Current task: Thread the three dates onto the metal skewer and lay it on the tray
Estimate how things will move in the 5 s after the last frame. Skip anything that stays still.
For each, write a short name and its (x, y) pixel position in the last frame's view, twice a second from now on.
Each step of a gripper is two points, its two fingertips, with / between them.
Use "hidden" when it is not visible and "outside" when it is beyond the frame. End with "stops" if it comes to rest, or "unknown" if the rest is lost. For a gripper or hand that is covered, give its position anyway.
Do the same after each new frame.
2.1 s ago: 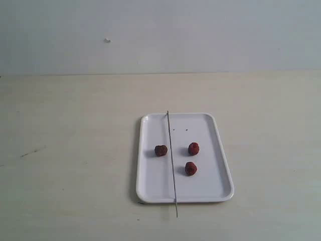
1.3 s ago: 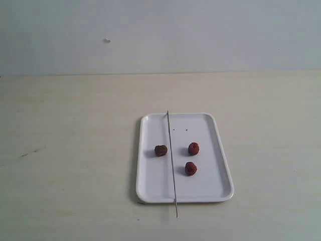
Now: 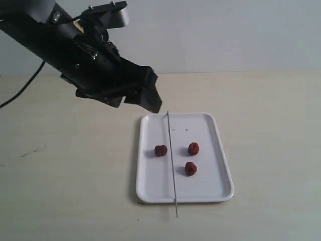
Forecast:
thin metal skewer: (172, 164) (172, 164) (172, 164) (172, 164) (172, 164) (172, 164) (174, 164) (175, 163) (169, 153) (164, 143) (152, 134)
robot's left gripper: (118, 101)/(153, 105) (143, 104)/(148, 105) (142, 136)/(179, 140) (144, 168)/(181, 177) (158, 179)/(190, 184) (156, 180)/(186, 185) (169, 180)/(176, 181) (171, 181)/(173, 181) (171, 179)/(172, 180) (166, 160)/(168, 161) (146, 152)/(147, 153)

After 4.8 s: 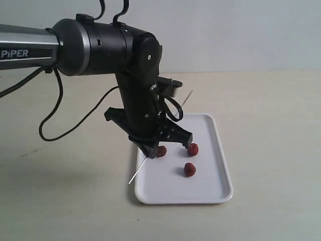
thin metal skewer: (160, 137) (142, 132) (123, 126) (104, 120) (109, 118) (95, 124) (96, 119) (70, 118) (55, 116) (56, 115) (59, 114)
robot's left gripper: (151, 154)/(152, 154) (145, 151)/(146, 152) (107, 140)/(108, 140) (78, 134)/(78, 135) (81, 128)/(81, 129) (62, 135)/(63, 136) (70, 139)/(70, 140) (40, 142)/(40, 143) (22, 138)/(23, 139) (28, 137)/(28, 138) (32, 136)/(32, 137)
robot's right gripper: outside outside outside outside outside outside outside (214, 117)/(221, 114) (138, 135)/(157, 129) (153, 144)/(173, 138) (148, 153)/(167, 149)

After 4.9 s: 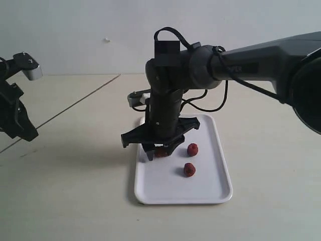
thin metal skewer: (59, 114) (59, 114) (59, 114) (59, 113) (59, 113) (59, 113) (59, 113) (59, 111) (64, 109) (84, 111) (104, 113)
dark red date: (160, 151) (159, 151) (162, 150) (163, 150) (162, 151) (161, 151) (159, 148) (165, 132) (178, 106) hidden hidden
robot's left gripper: (32, 136)/(32, 137) (32, 136)/(32, 137) (32, 135)/(33, 136) (32, 135)/(33, 136) (33, 135)/(33, 136) (33, 135)/(33, 136) (33, 135)/(34, 135) (36, 133)/(37, 133) (46, 126)/(47, 127) (66, 143)/(66, 143) (99, 141)/(99, 142)
robot's right gripper: (150, 156)/(169, 151) (148, 153)/(166, 147) (156, 153)/(173, 145) (154, 156)/(172, 148) (155, 156)/(171, 147) (157, 155)/(169, 149) (155, 152)/(167, 147) (159, 133)/(171, 131) (176, 106)/(187, 108) (176, 75)/(184, 80) (184, 57)/(191, 63)

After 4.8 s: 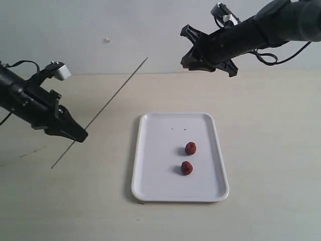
thin metal skewer: (99, 113) (112, 113) (125, 114) (135, 114) (134, 112) (134, 110) (136, 107) (140, 102) (144, 92) (147, 84) (146, 84)
robot's left gripper: (83, 137)/(83, 138) (109, 144)/(109, 145) (109, 135)/(110, 136) (117, 138)/(118, 138) (118, 135)/(118, 135) (118, 133)/(119, 134) (121, 130)/(121, 131) (128, 126)/(129, 126) (138, 112)/(138, 112) (140, 107)/(141, 107) (136, 112)/(137, 112)
robot's right gripper: (183, 61)/(190, 67) (182, 53)/(189, 60) (181, 52)/(187, 59) (177, 50)/(183, 58) (177, 50)/(183, 58) (174, 50)/(180, 58) (173, 52)/(179, 59) (168, 52)/(174, 60) (156, 56)/(163, 63) (151, 55)/(164, 68) (169, 39)/(189, 54)

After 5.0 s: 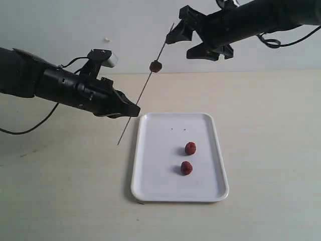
thin metal skewer: (146, 84) (126, 95) (110, 101) (106, 100) (106, 100) (106, 100) (106, 99) (107, 100) (110, 107) (119, 124) (134, 125)
dark red date: (155, 66) (138, 78) (124, 84) (119, 83) (119, 83) (120, 82) (120, 82) (121, 83) (126, 94) (134, 116) (147, 119)
dark red date: (191, 148) (191, 148) (191, 148) (191, 148) (191, 148) (191, 149) (192, 149) (198, 140) (204, 123) hidden (205, 92)
robot's left gripper: (136, 112)/(137, 112) (115, 124)/(115, 125) (94, 122)/(95, 123) (94, 122)/(95, 123) (94, 122)/(95, 123) (94, 122)/(95, 123) (95, 122)/(95, 122) (95, 122)/(95, 122) (91, 127)/(91, 127) (93, 140)/(93, 141) (104, 140)/(104, 141)
robot's right gripper: (169, 39)/(189, 54) (196, 93)/(217, 87) (187, 138)/(211, 126) (183, 150)/(207, 139) (176, 148)/(200, 136) (179, 156)/(202, 144) (185, 153)/(197, 147) (189, 150)/(199, 144) (196, 127)/(206, 127) (194, 95)/(201, 100) (201, 90)/(208, 95)

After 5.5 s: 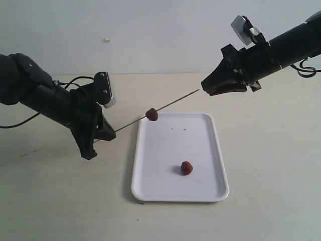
thin metal skewer: (140, 119) (141, 118) (142, 118) (143, 116) (144, 116) (145, 116) (147, 116) (148, 116) (148, 121) (148, 124) (147, 127)
dark red date: (151, 114) (152, 114) (152, 113) (153, 112) (154, 112) (155, 112) (157, 112) (159, 112) (160, 114) (160, 117) (161, 118)
dark red date: (210, 89) (209, 86) (207, 84) (207, 84) (206, 84) (204, 84) (203, 84) stops
robot's left gripper: (111, 135)/(112, 136) (112, 135)/(112, 136) (112, 135)/(112, 136) (114, 134)/(114, 135) (114, 134)/(114, 135) (113, 133)/(113, 134) (118, 133)/(119, 134) (119, 133)/(119, 134) (121, 142)/(122, 143) (121, 144)/(122, 145) (123, 152)/(123, 153)
robot's right gripper: (202, 87)/(209, 93) (201, 84)/(207, 89) (199, 81)/(206, 87) (199, 81)/(206, 87) (199, 81)/(205, 87) (199, 80)/(205, 86) (194, 81)/(200, 87) (193, 81)/(200, 87) (193, 81)/(200, 87) (193, 81)/(199, 86) (192, 77)/(197, 82)

